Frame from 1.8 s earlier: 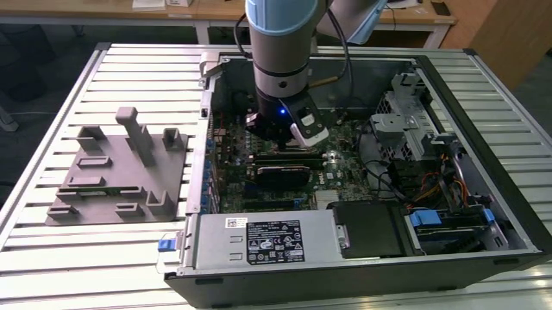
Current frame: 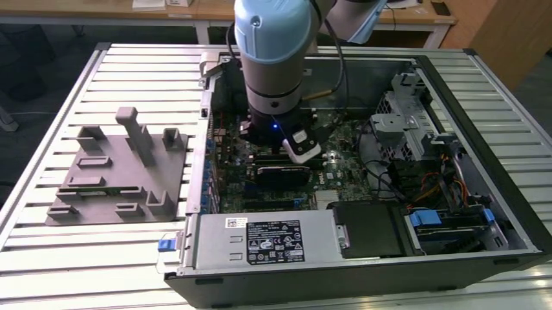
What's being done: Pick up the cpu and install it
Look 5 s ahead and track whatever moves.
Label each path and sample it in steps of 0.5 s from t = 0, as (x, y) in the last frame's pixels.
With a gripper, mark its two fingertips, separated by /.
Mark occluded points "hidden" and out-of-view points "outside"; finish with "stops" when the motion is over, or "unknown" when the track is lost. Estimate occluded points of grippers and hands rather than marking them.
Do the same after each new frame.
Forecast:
gripper: (276, 150)/(276, 150) (274, 150)/(274, 150) (273, 150)/(272, 150) (272, 149)/(271, 149) (271, 148)/(271, 148) (271, 149)/(271, 149) (271, 149)/(270, 149) (270, 148)/(270, 148) (271, 145)/(270, 145) (271, 140)/(271, 140) (271, 137)/(271, 137)

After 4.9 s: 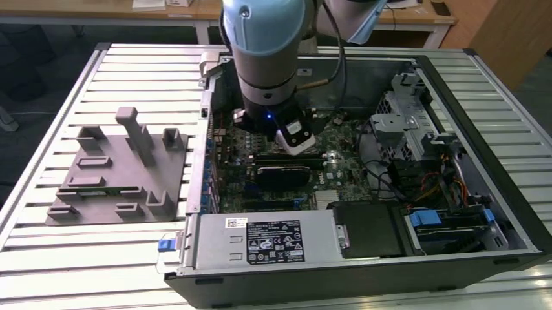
gripper: (271, 137)/(271, 137) (272, 142)/(272, 142) (273, 146)/(272, 146) (275, 144)/(274, 144) (277, 141)/(276, 141) (282, 140)/(281, 140) (286, 138)/(285, 138) (290, 136)/(290, 136) (294, 135)/(294, 135) stops

